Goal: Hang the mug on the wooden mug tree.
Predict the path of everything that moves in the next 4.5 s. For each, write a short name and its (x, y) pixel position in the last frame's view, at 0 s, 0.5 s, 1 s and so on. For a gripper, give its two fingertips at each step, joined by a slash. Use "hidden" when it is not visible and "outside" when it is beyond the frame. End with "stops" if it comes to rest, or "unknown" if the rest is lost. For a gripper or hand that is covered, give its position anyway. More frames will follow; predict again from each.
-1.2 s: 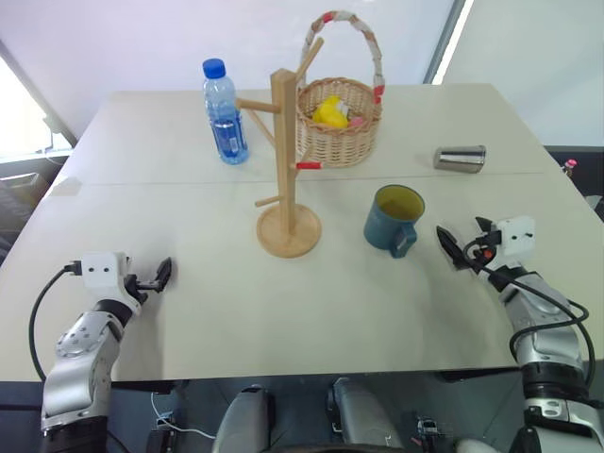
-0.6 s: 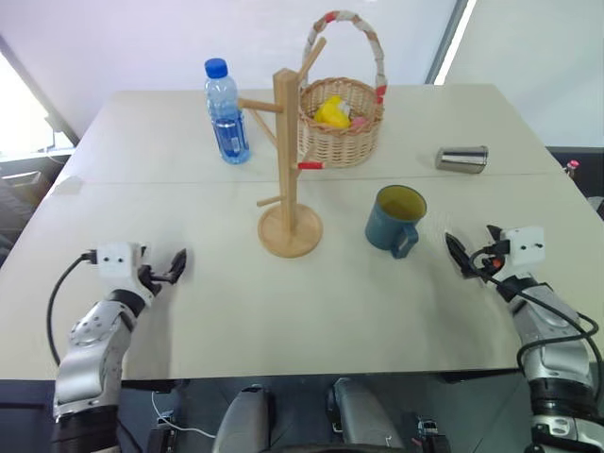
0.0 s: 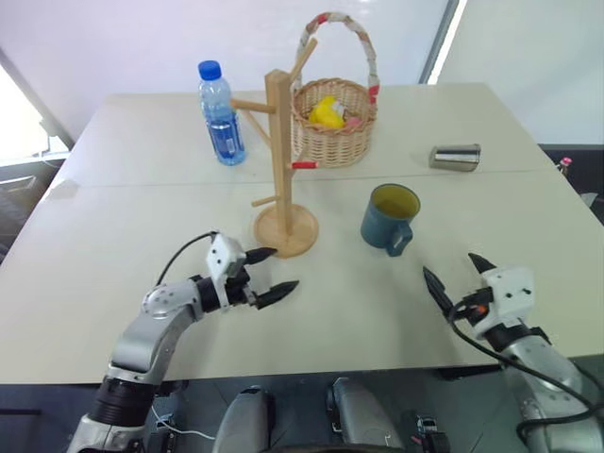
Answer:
teal mug with yellow interior: (394, 219) (395, 218) (401, 218) (368, 233) (332, 229) (314, 203) (309, 201) (306, 202) stops
left gripper: (277, 250)/(299, 281) (301, 254)/(321, 292) (301, 254)/(322, 293) (277, 244)/(300, 278) (248, 225)/(275, 257) (230, 208)/(261, 240) (232, 204)/(262, 239) (234, 201)/(265, 236) (220, 203)/(252, 230) (180, 215)/(216, 225)
right gripper: (423, 266)/(468, 253) (401, 246)/(448, 237) (414, 237)/(441, 232) (388, 224)/(400, 218) (354, 196)/(358, 186) (333, 165)/(337, 154) (323, 166)/(327, 156) (314, 169)/(320, 150) (345, 171)/(359, 144) (394, 193)/(413, 179)

